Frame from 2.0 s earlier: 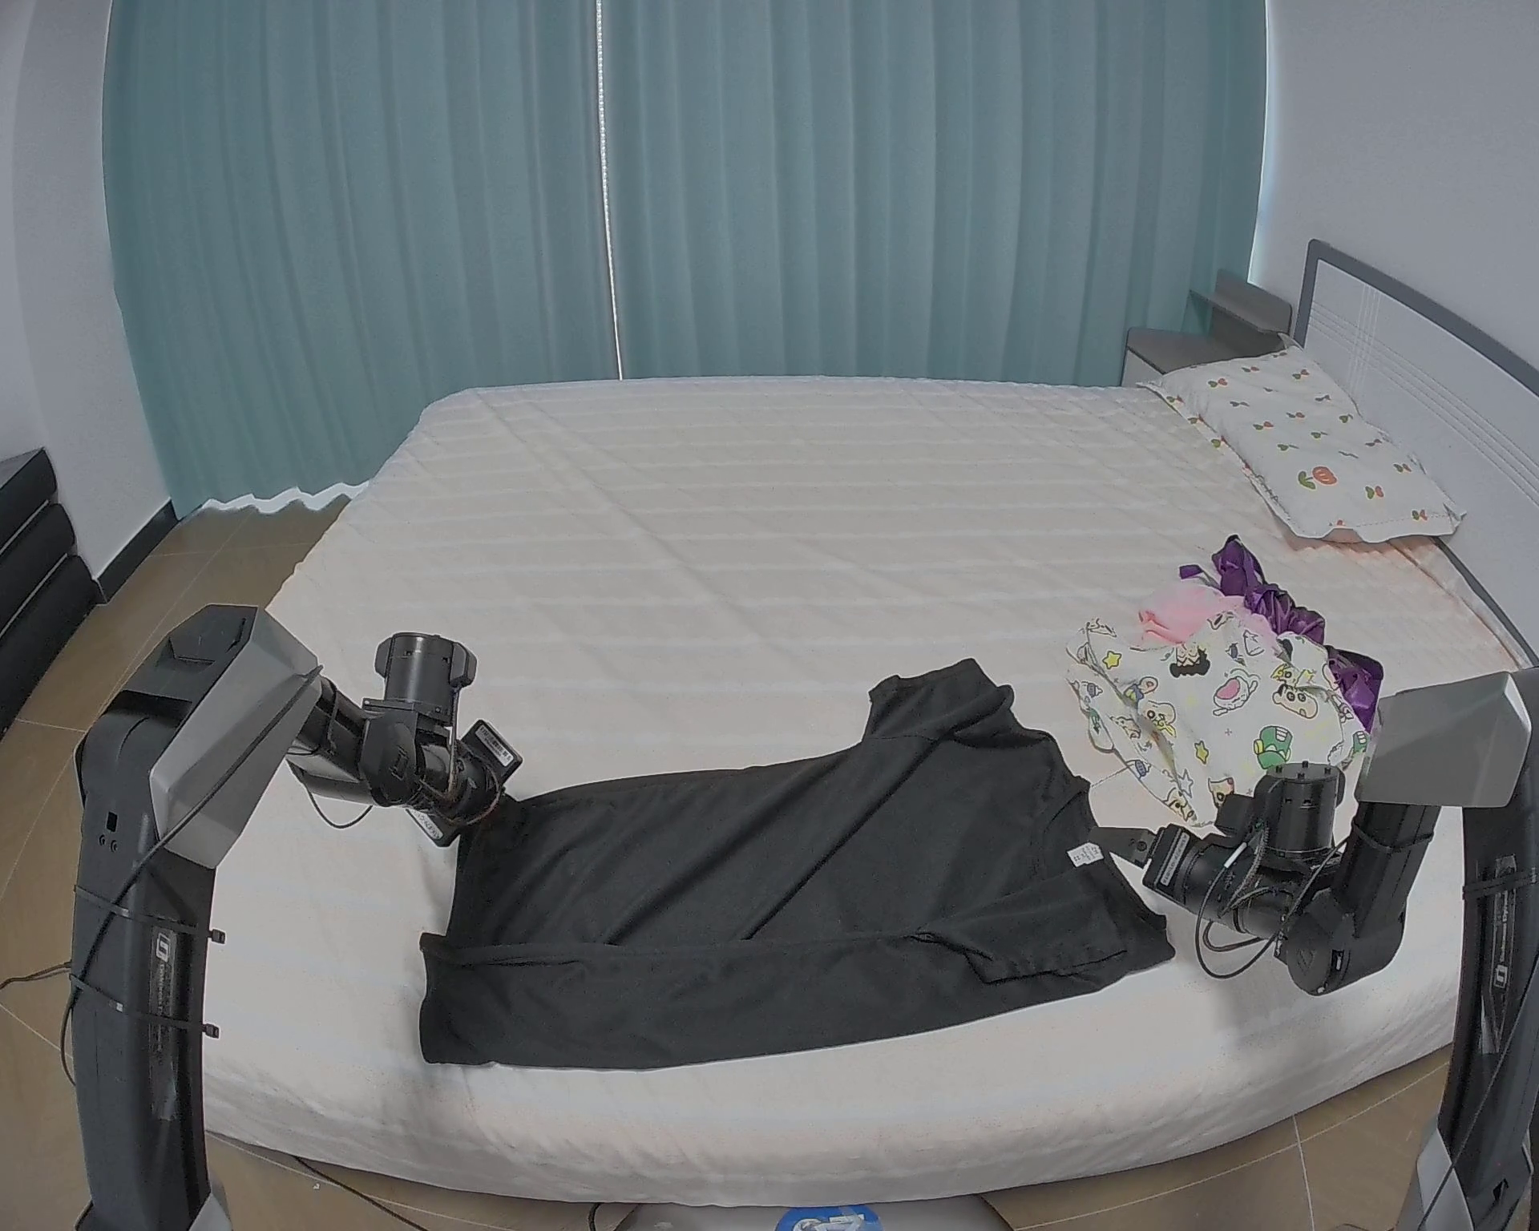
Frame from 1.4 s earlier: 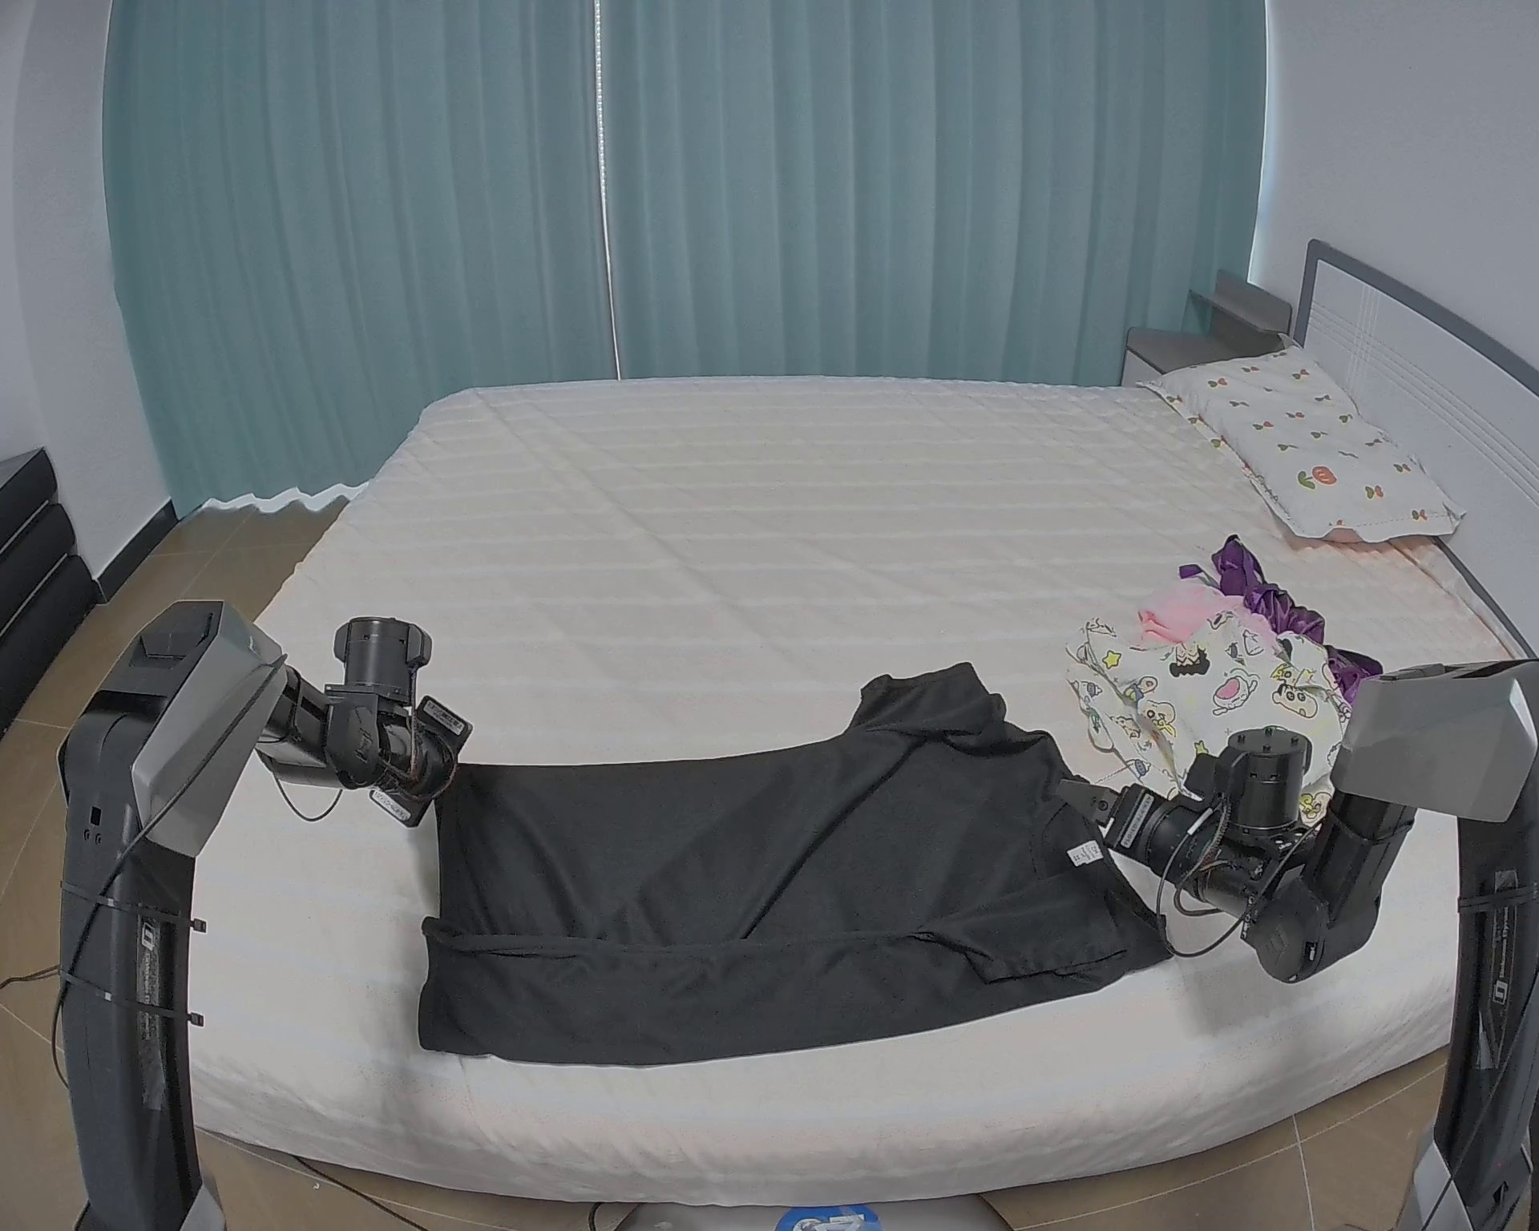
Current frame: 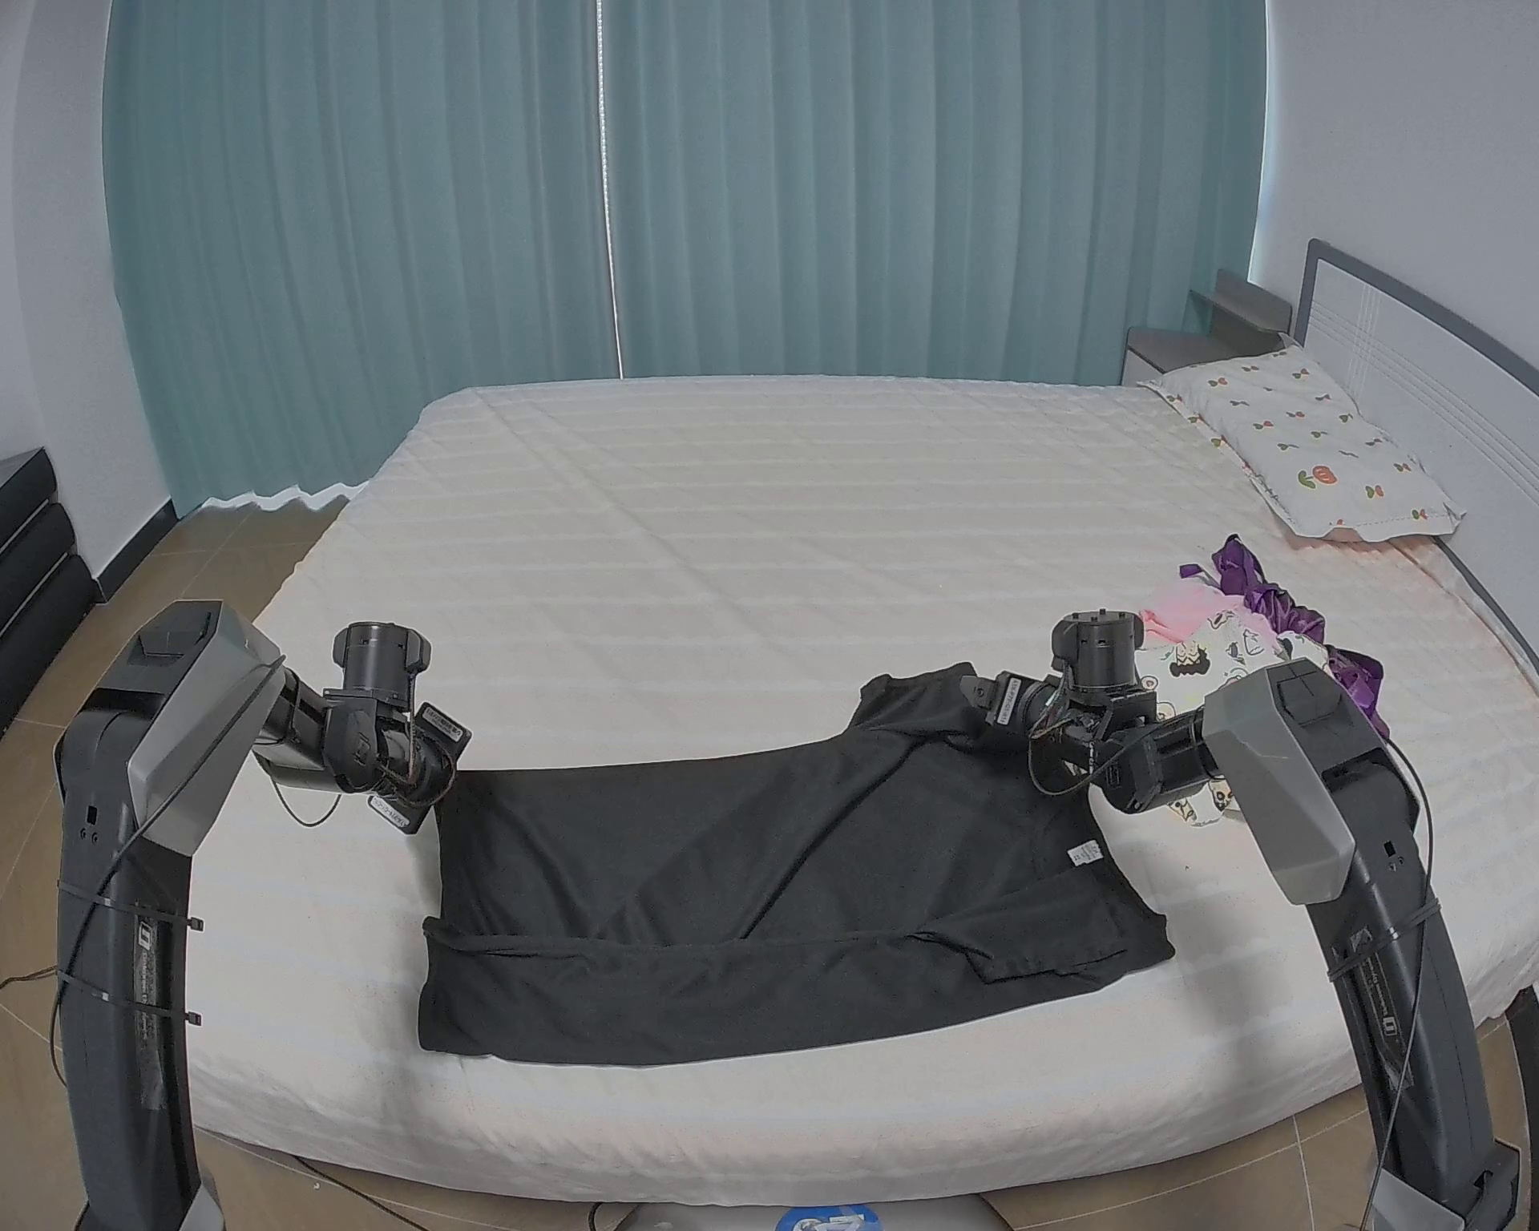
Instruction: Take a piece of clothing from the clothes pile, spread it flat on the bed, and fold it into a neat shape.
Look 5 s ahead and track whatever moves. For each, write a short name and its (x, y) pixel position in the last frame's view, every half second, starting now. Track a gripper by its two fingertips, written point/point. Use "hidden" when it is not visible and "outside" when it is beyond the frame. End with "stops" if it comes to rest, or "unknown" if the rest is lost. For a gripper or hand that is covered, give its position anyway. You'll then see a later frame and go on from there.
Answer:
black T-shirt: (789, 885) (789, 885) (789, 882) (783, 873) (778, 864) (774, 854) (776, 855) (777, 858) (777, 870) (780, 891) (784, 911)
robot's left gripper: (450, 777)/(453, 772) (449, 775)/(452, 771) (449, 771)/(451, 766) (433, 752)/(435, 747) (422, 729)/(424, 724) (416, 717)/(419, 712) (413, 718)/(415, 713) (411, 733)/(414, 729) (406, 735)/(408, 730) (402, 796)/(404, 791) (411, 882)/(415, 877)
robot's right gripper: (968, 678)/(1046, 699) (965, 709)/(1028, 723) (1012, 684)/(1016, 686) (1023, 650)/(1027, 652) (1022, 656)/(1026, 658) (1033, 632)/(1037, 634) (1044, 638)/(1048, 640) (1054, 645)/(1059, 647) (1068, 680)/(1073, 682) (1080, 741)/(1085, 743) (1088, 826)/(1093, 827)

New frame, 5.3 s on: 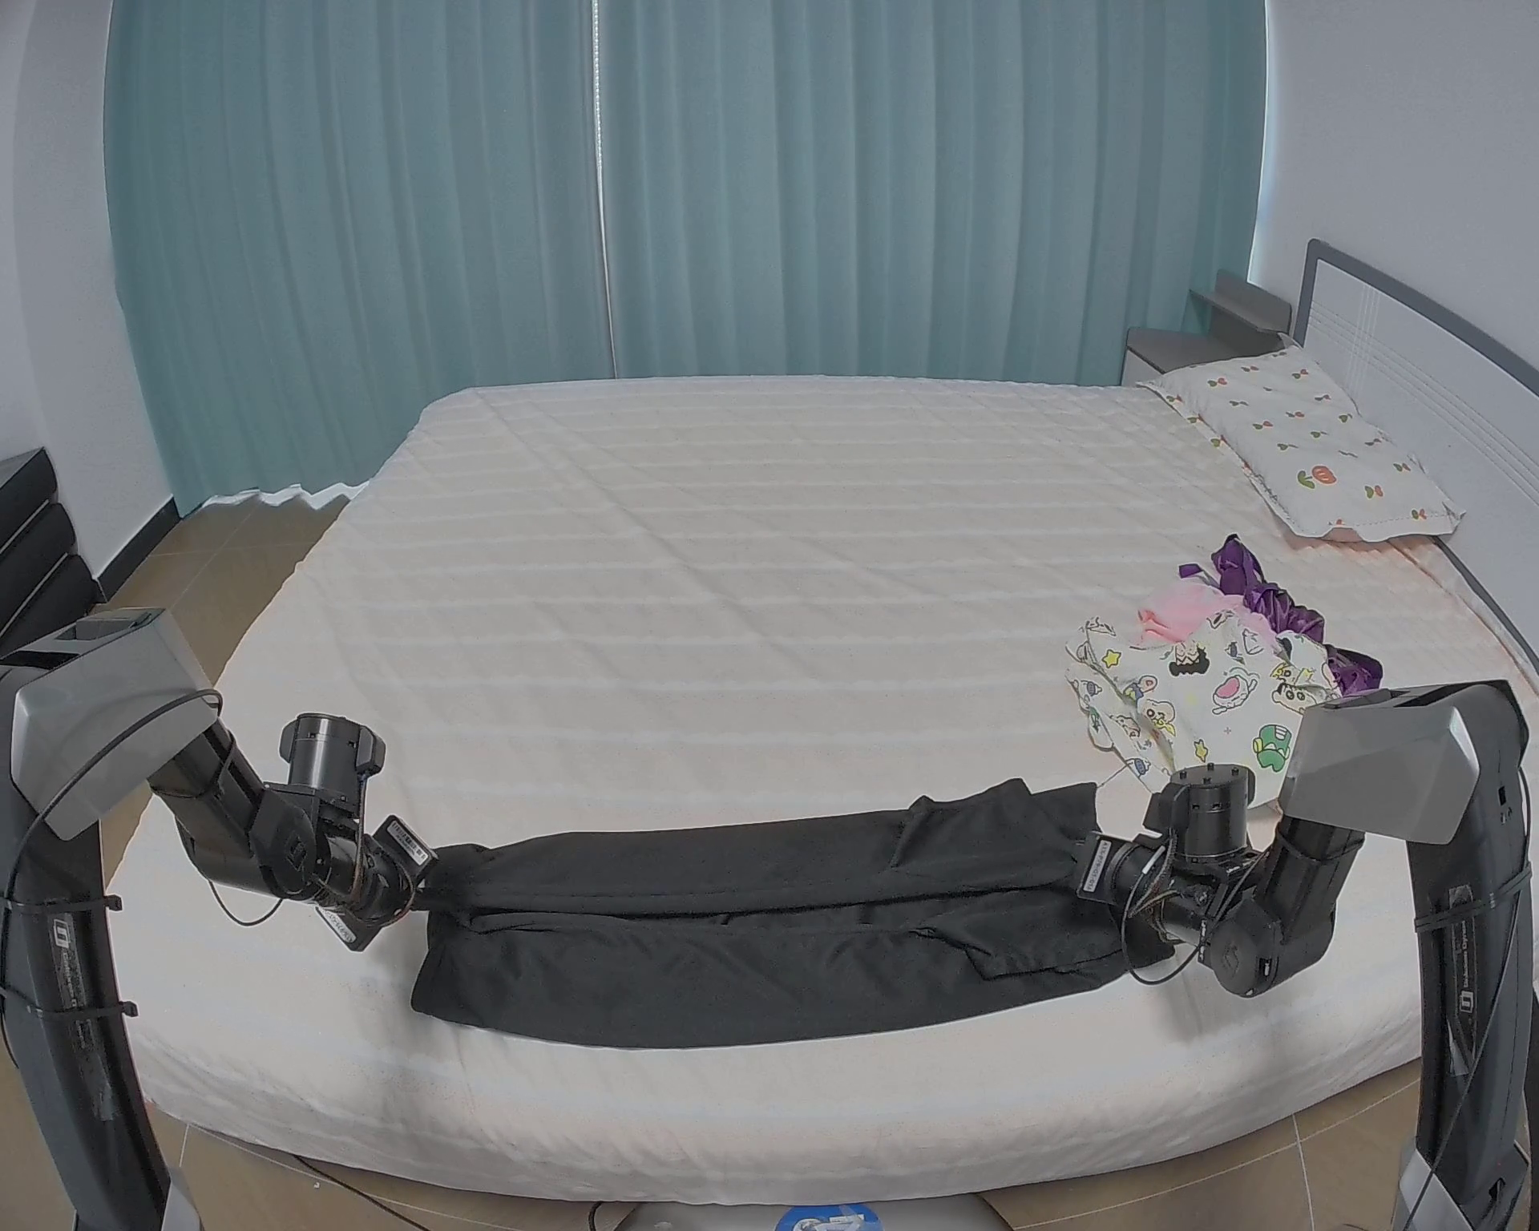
robot's left gripper: (414, 897)/(418, 893) (382, 945)/(451, 877) (403, 923)/(453, 834) (408, 889)/(450, 795) (411, 893)/(454, 800) (410, 896)/(453, 803) (408, 897)/(452, 804) (397, 912)/(450, 827) (403, 902)/(455, 842) (413, 878)/(417, 873) (416, 866)/(420, 862)
robot's right gripper: (1085, 843)/(1090, 844) (1052, 836)/(1132, 857) (1028, 787)/(1100, 818) (996, 801)/(1067, 829) (1030, 830)/(1038, 833) (1058, 839)/(1061, 841) (1064, 829)/(1091, 841) (1052, 798)/(1119, 840) (1044, 823)/(1115, 864) (1037, 847)/(1111, 887) (1029, 863)/(1105, 908)

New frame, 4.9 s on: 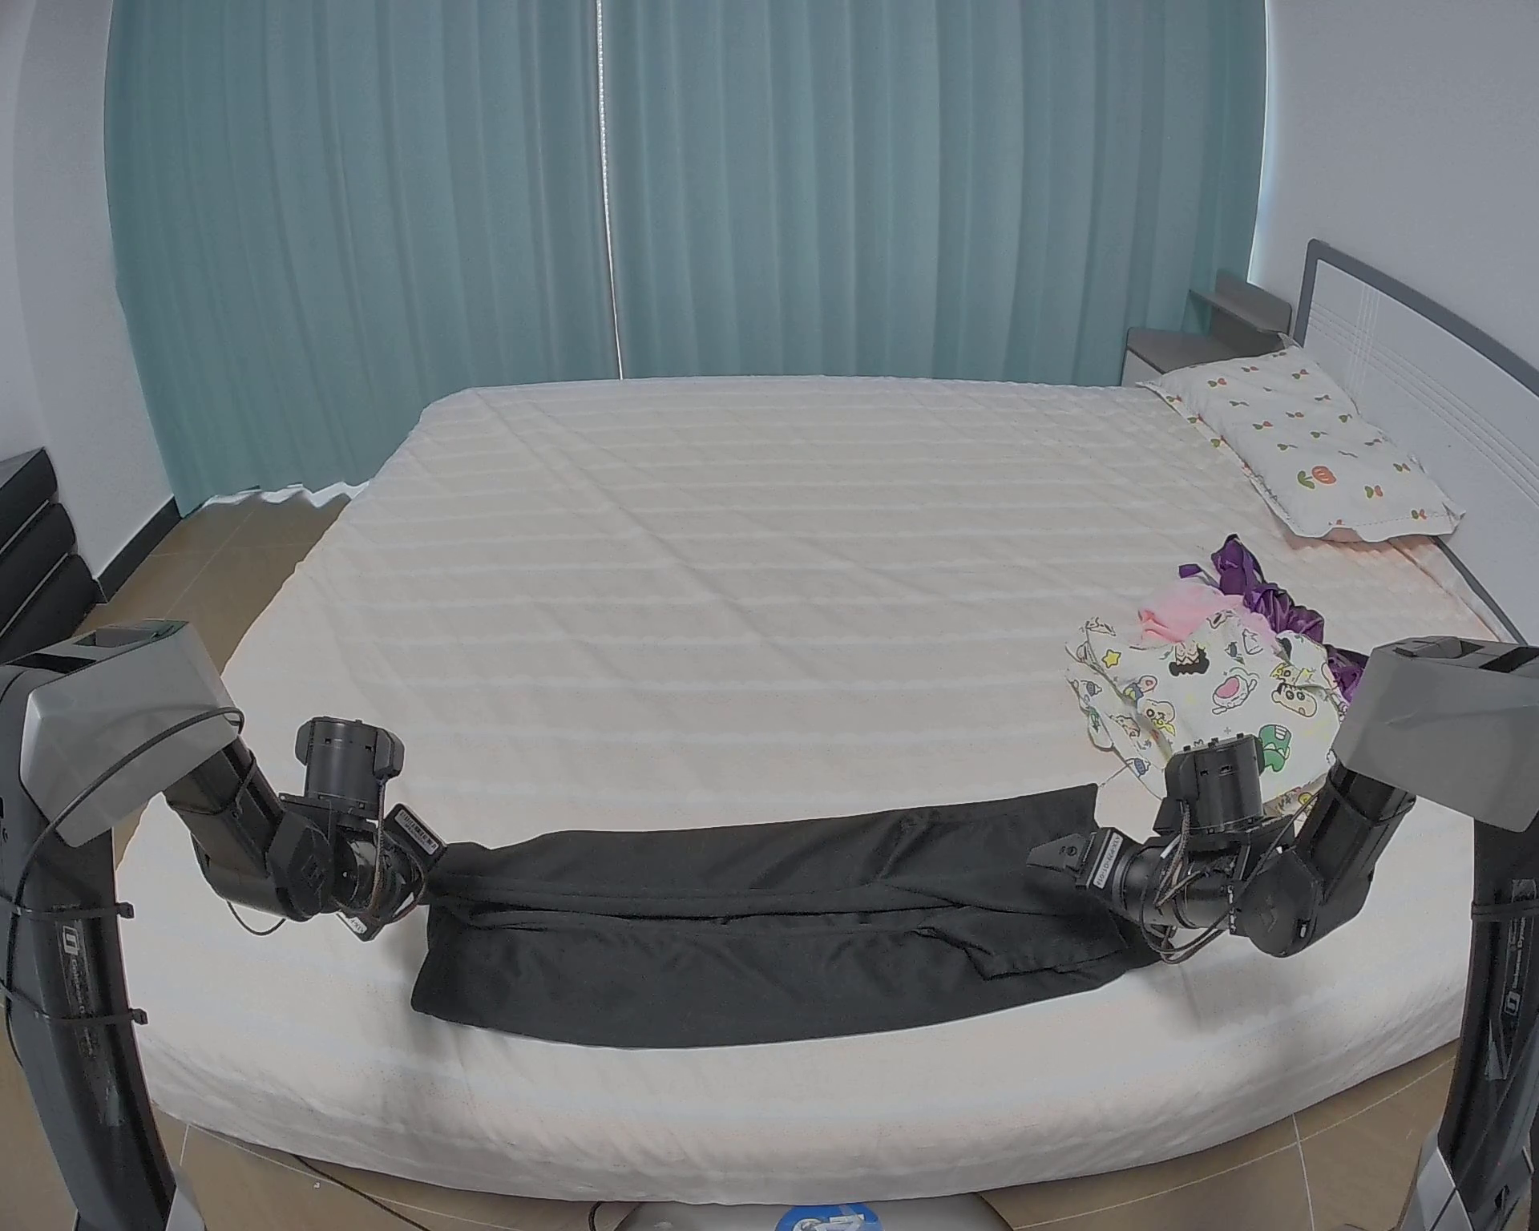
black T-shirt: (786, 923) (786, 923) (786, 923) (786, 923) (786, 921) (782, 890) (780, 872) (779, 864) (783, 890) (786, 914) (786, 918)
robot's left gripper: (415, 873)/(419, 869) (417, 864)/(421, 860) (417, 863)/(421, 858) (417, 861)/(421, 857) (412, 842)/(416, 837) (404, 775)/(407, 770) (416, 745)/(419, 740) (406, 723)/(408, 718) (408, 775)/(412, 770) (412, 850)/(416, 847) (419, 901)/(424, 899)
robot's right gripper: (1033, 856)/(1108, 901) (1009, 848)/(1084, 899) (1005, 849)/(1082, 898) (1046, 864)/(1050, 867) (1061, 775)/(1065, 779) (1076, 710)/(1079, 715) (1090, 686)/(1092, 690) (1087, 677)/(1089, 681) (1081, 725)/(1084, 728) (1085, 791)/(1089, 794) (1079, 855)/(1084, 857)

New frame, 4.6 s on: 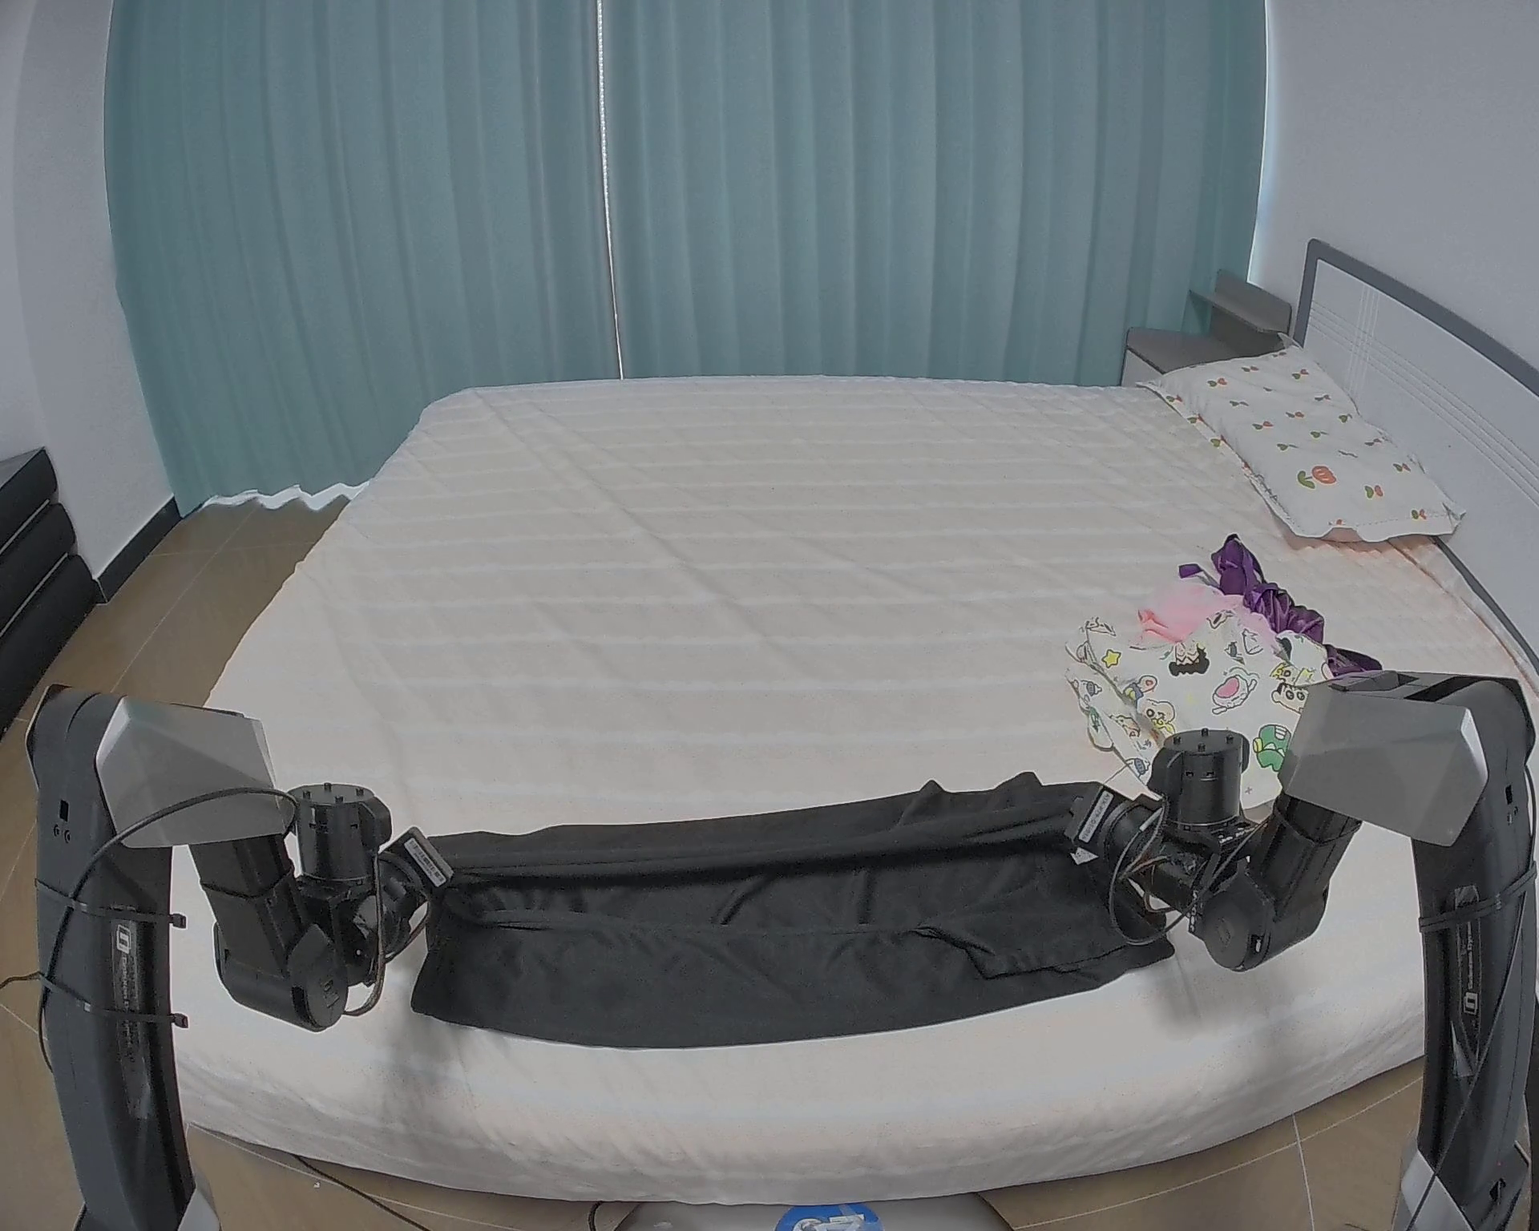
black T-shirt: (786, 918) (786, 918) (786, 918) (786, 918) (786, 897) (784, 875) stops
robot's left gripper: (413, 865)/(417, 862) (420, 905)/(425, 902) (375, 922)/(450, 876) (390, 906)/(454, 846) (398, 943)/(459, 876) (411, 925)/(475, 862) (423, 923)/(479, 876) (424, 950)/(428, 948) (411, 963)/(418, 959) (377, 928)/(448, 869) (425, 891)/(504, 845)
robot's right gripper: (1084, 805)/(1088, 808) (1076, 860)/(1085, 862) (1047, 832)/(1128, 859) (1056, 794)/(1137, 827) (1080, 808)/(1150, 864) (1079, 828)/(1149, 882) (1075, 830)/(1145, 884) stops

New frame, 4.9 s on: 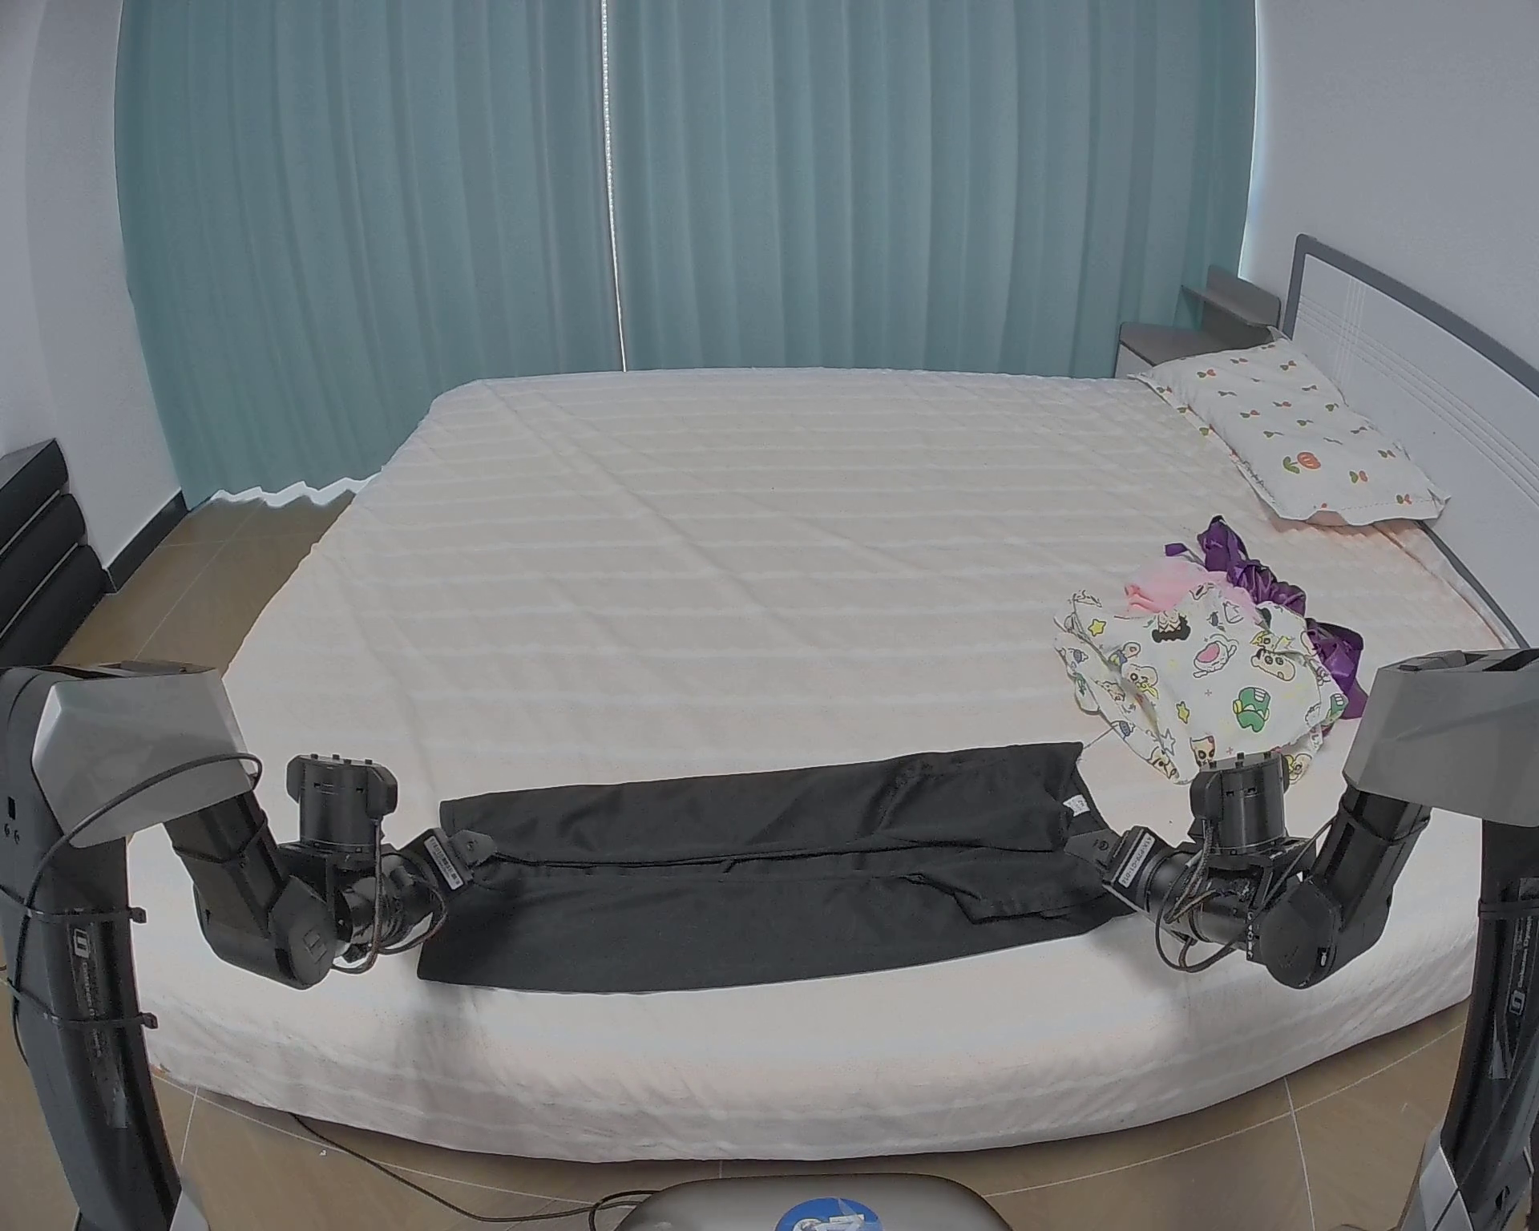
robot's left gripper: (418, 897)/(496, 847) (445, 874)/(453, 870) (431, 880)/(436, 877) (416, 863)/(436, 848) (414, 855)/(478, 789) (417, 872)/(487, 816) (398, 917)/(477, 875) (385, 864)/(455, 803) (425, 853)/(505, 802) (447, 860)/(528, 827) (438, 866)/(519, 833)

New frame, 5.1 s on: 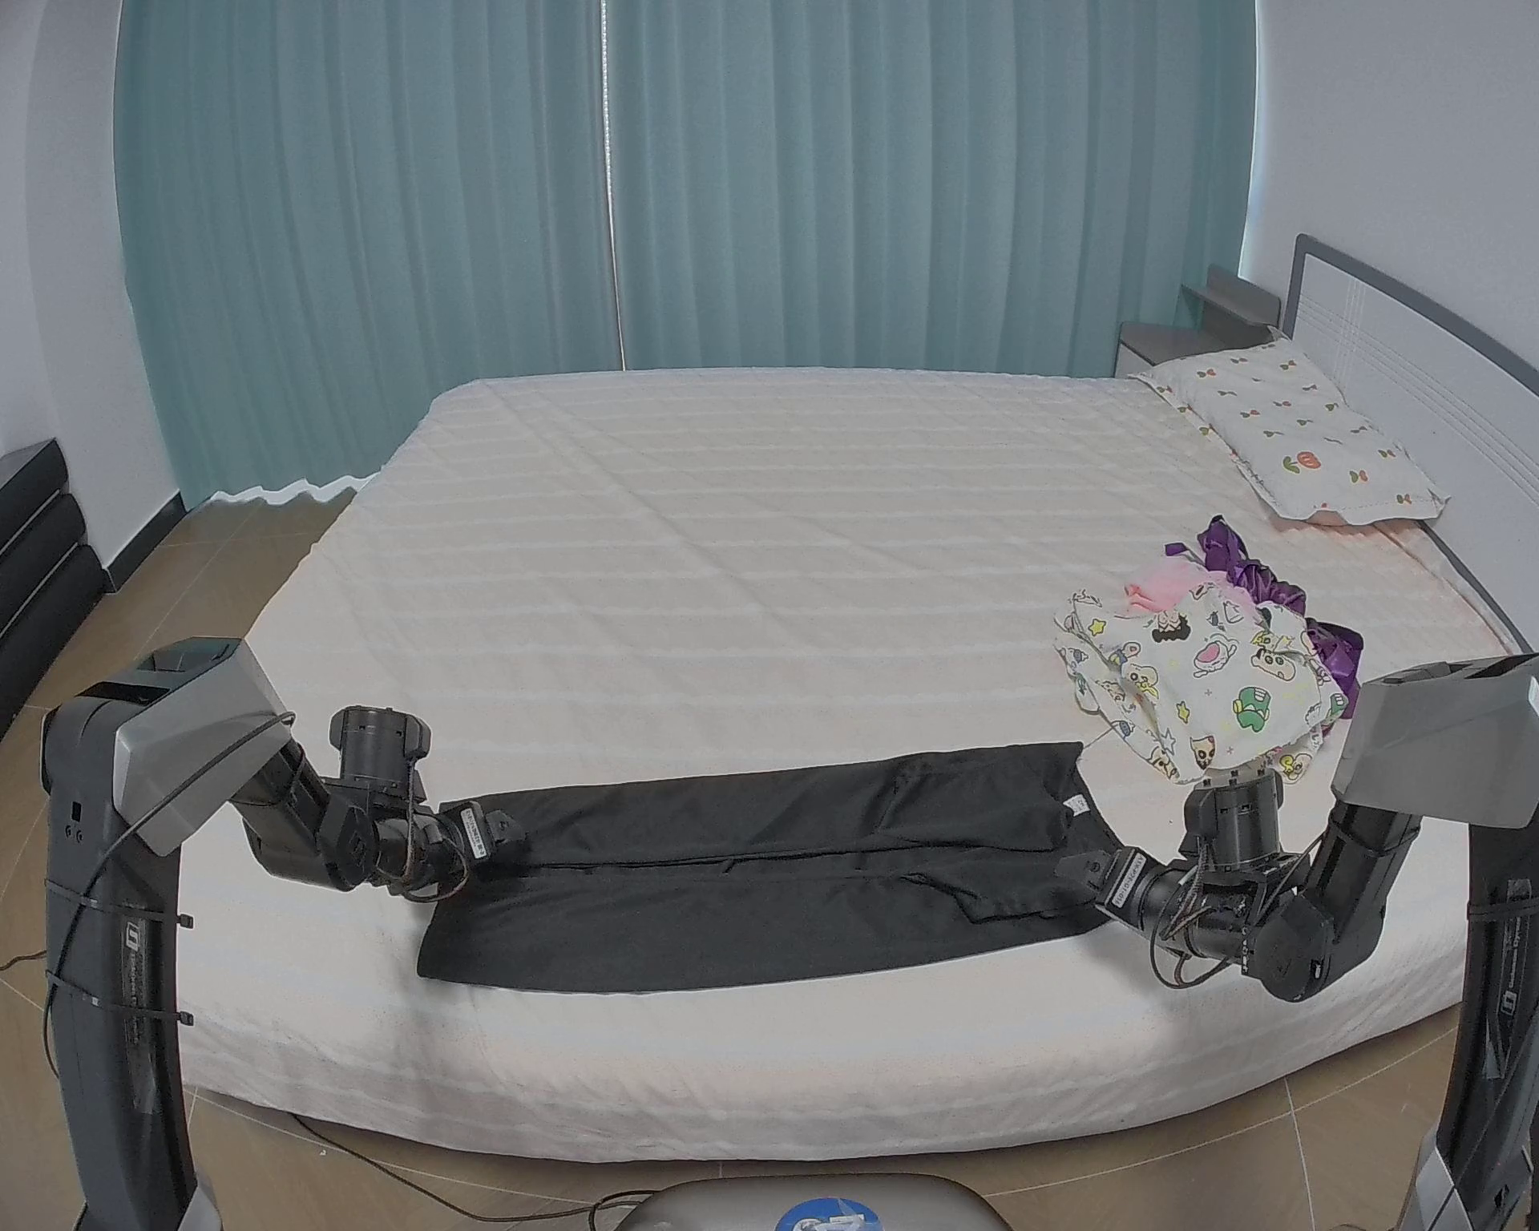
black T-shirt: (782, 870) (782, 870) (777, 870) (748, 875) (718, 881) (696, 882) (699, 869) (703, 856) (685, 849) (647, 844) (595, 837)
robot's left gripper: (440, 868)/(521, 836) (451, 879)/(518, 858) (460, 872)/(467, 870) (409, 858)/(416, 855) (341, 845)/(347, 842) (337, 845)/(343, 842) (335, 830)/(341, 827) (381, 819)/(388, 816) (443, 801)/(451, 798) (543, 769)/(552, 766) (622, 755)/(631, 751)

